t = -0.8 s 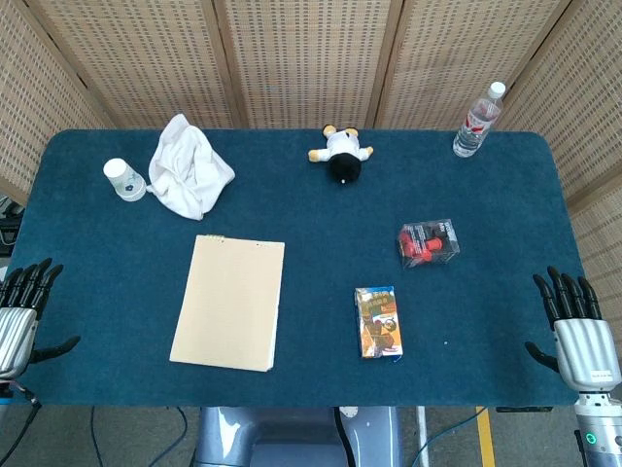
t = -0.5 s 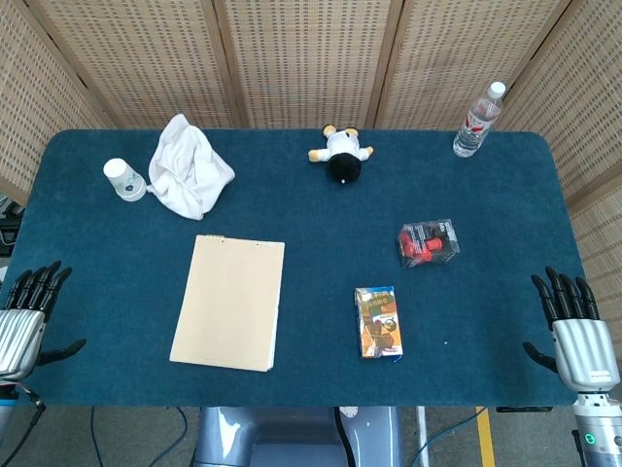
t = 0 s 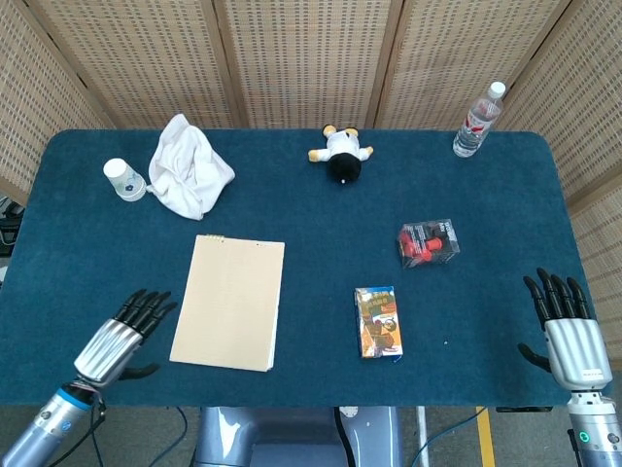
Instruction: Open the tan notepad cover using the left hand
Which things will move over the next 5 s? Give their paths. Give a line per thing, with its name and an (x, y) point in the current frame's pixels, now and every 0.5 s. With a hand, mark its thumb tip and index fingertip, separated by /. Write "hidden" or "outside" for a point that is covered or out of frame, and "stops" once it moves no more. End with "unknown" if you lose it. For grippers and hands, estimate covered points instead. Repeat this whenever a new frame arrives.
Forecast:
tan notepad: (228, 303) (228, 303) (228, 302) (229, 300) (232, 295) (236, 289) (237, 289) (237, 289) (237, 302) (233, 323) (218, 369)
left robot hand: (159, 366)/(177, 304) (179, 369)/(201, 317) (194, 370)/(220, 326) (193, 364)/(218, 321) (196, 356)/(218, 317) (199, 341)/(223, 303) (197, 339)/(217, 308) (196, 335)/(213, 311) (194, 343)/(210, 324) (188, 359)/(202, 344) (170, 390)/(179, 383)

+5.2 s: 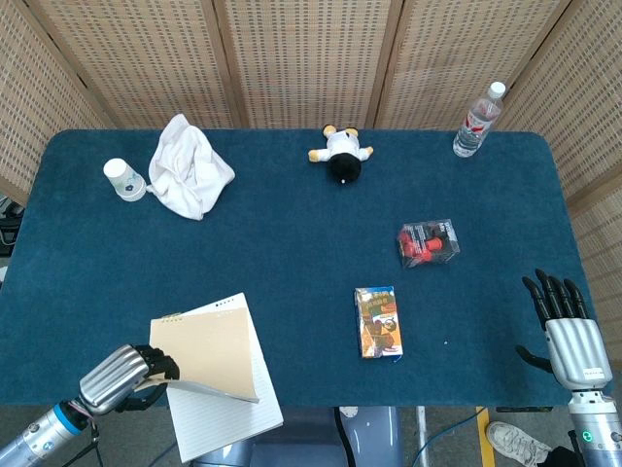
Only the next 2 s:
tan notepad: (216, 375) (202, 350) (193, 310) (195, 303) (195, 302)
left robot hand: (167, 385)/(176, 377) (150, 283)/(155, 265) (136, 214)/(136, 195) (130, 222)/(107, 165) (91, 264)/(59, 192)

